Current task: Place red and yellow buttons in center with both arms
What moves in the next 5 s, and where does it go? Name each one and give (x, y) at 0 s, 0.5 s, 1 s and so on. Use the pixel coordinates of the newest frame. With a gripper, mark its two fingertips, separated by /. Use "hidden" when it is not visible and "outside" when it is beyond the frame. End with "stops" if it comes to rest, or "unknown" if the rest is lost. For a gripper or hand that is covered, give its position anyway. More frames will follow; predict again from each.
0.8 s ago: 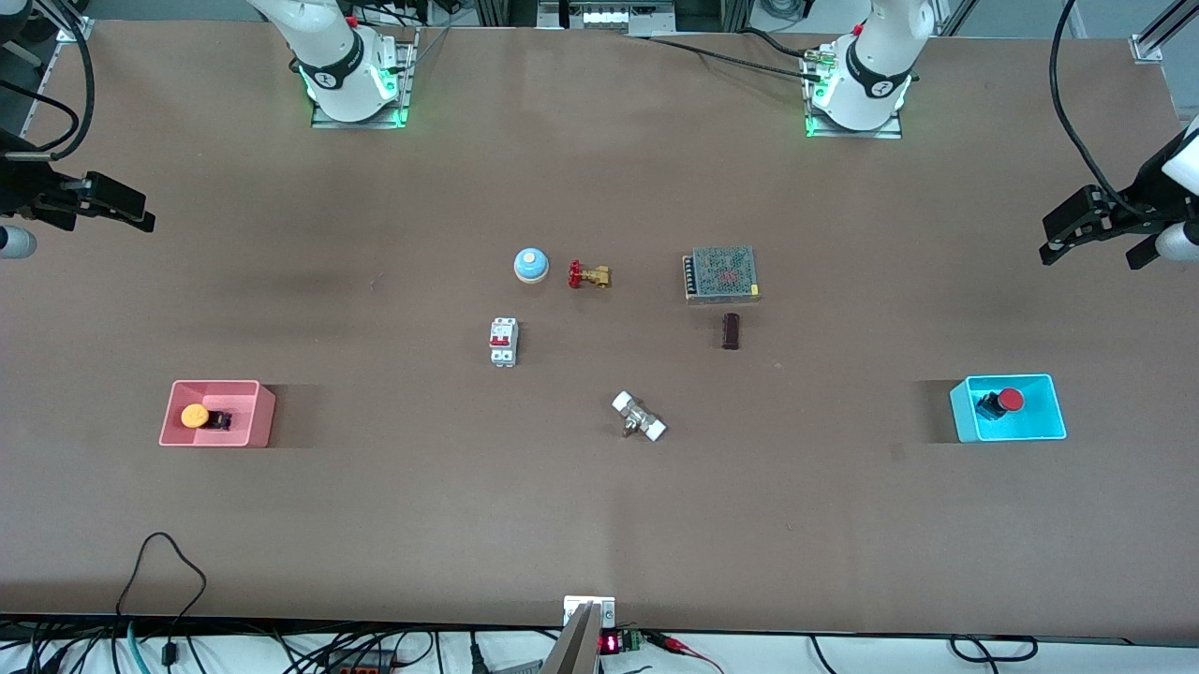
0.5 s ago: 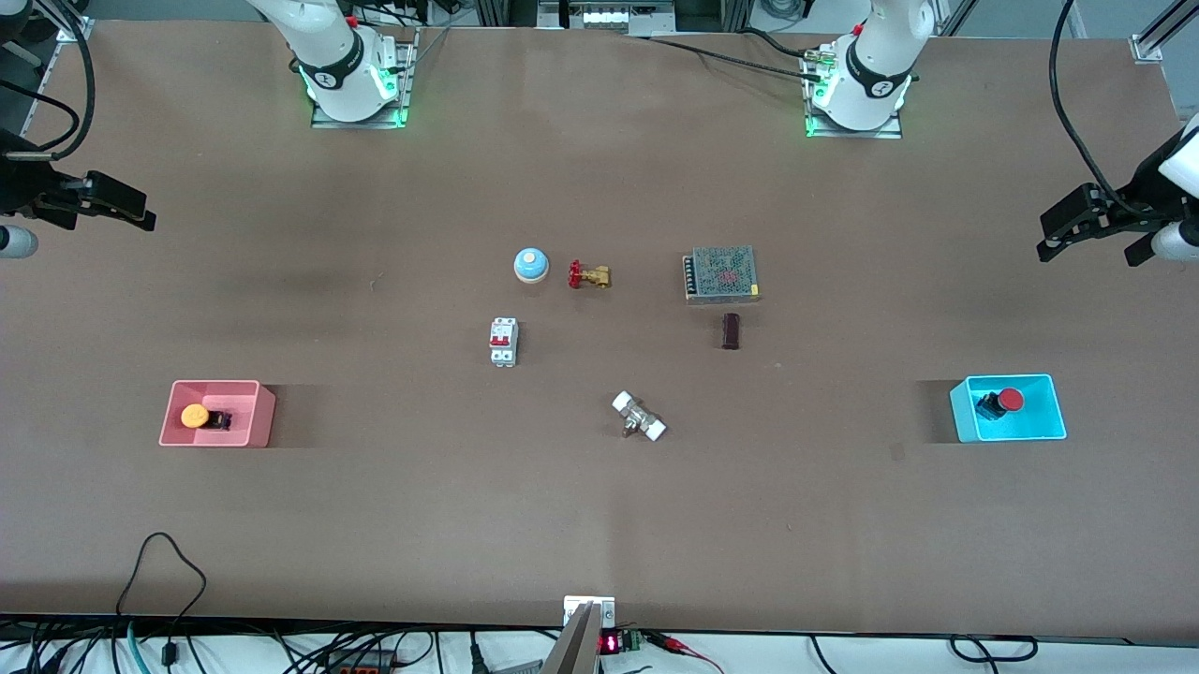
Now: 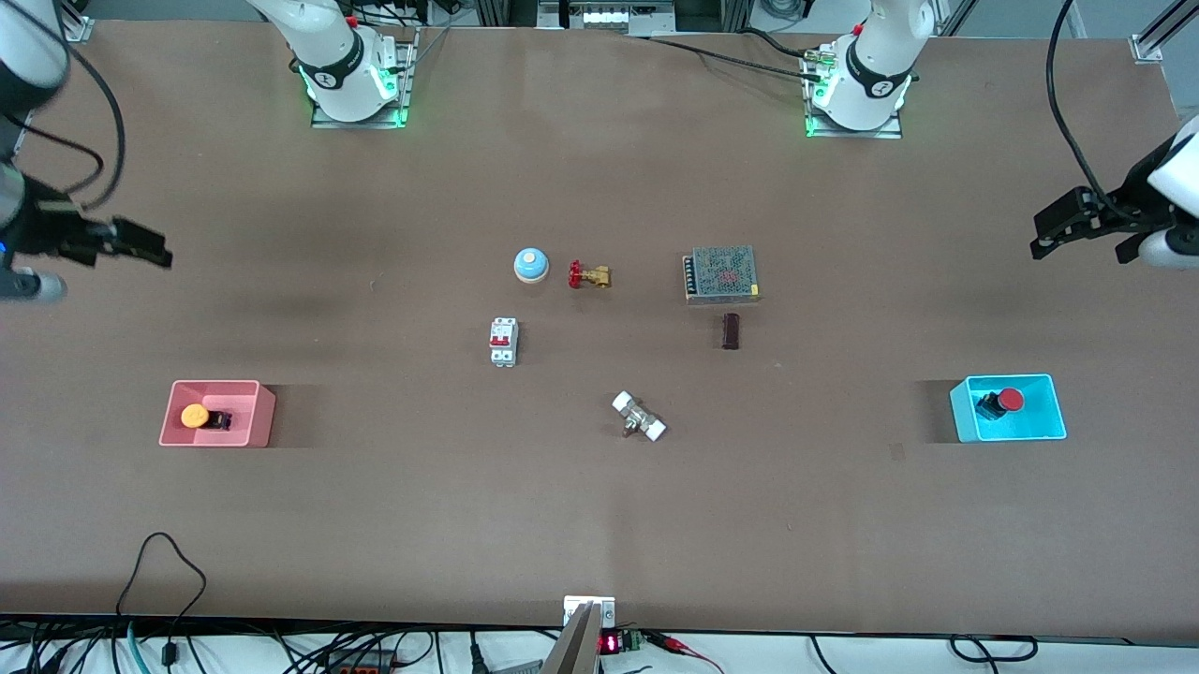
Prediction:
yellow push button: (206, 417) (206, 417) (206, 417) (206, 417) (206, 417) (206, 417) (205, 418) (197, 421) (195, 412) (271, 393) (379, 387)
red push button: (1000, 403) (1000, 403) (1000, 403) (1000, 403) (1000, 403) (1002, 403) (1003, 404) (982, 398) (926, 392) (845, 388) (793, 387)
robot's left gripper: (1037, 253)/(1115, 257) (1049, 315)/(1117, 314) (1047, 370)/(1106, 369) (1006, 393)/(1059, 394) (982, 399)/(1028, 400) (991, 400)/(1019, 401) (1003, 404)/(1026, 405) (1020, 391)/(1046, 391) (920, 389)/(945, 387) (821, 381)/(845, 377) (784, 386)/(806, 382)
robot's right gripper: (95, 260)/(164, 261) (145, 357)/(207, 360) (160, 406)/(217, 405) (172, 412)/(227, 409) (177, 413)/(228, 410) (183, 413)/(226, 410) (192, 415)/(220, 413) (192, 417)/(216, 415) (172, 411)/(198, 409) (248, 390)/(274, 388) (376, 380)/(400, 380)

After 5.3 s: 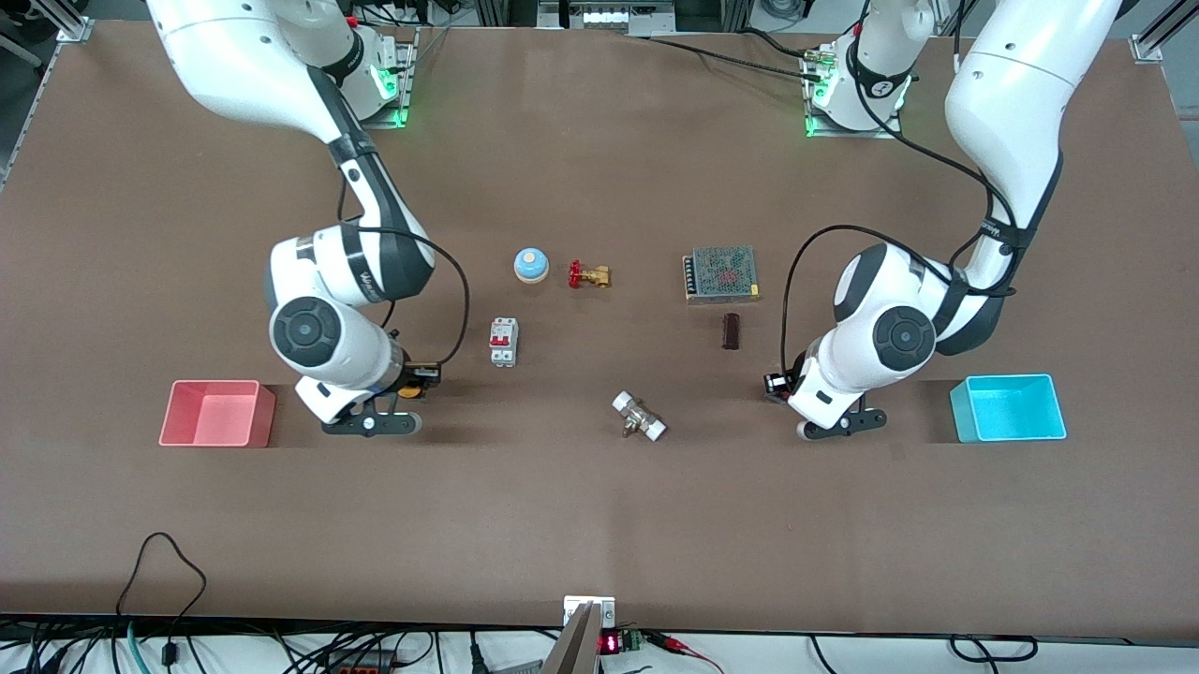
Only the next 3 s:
yellow push button: (412, 388) (420, 389) (428, 390) stops
robot's left gripper: (774, 388)/(795, 384) (773, 396)/(806, 389) (844, 404)/(893, 394) (935, 381)/(995, 374) (990, 341)/(1061, 336) (1037, 288)/(1116, 287) (1042, 268)/(1122, 267)
robot's right gripper: (398, 384)/(422, 384) (424, 389)/(446, 388) (427, 390)/(452, 390) (410, 395)/(462, 395) (333, 380)/(393, 383) (189, 334)/(254, 341) (82, 271)/(156, 275)

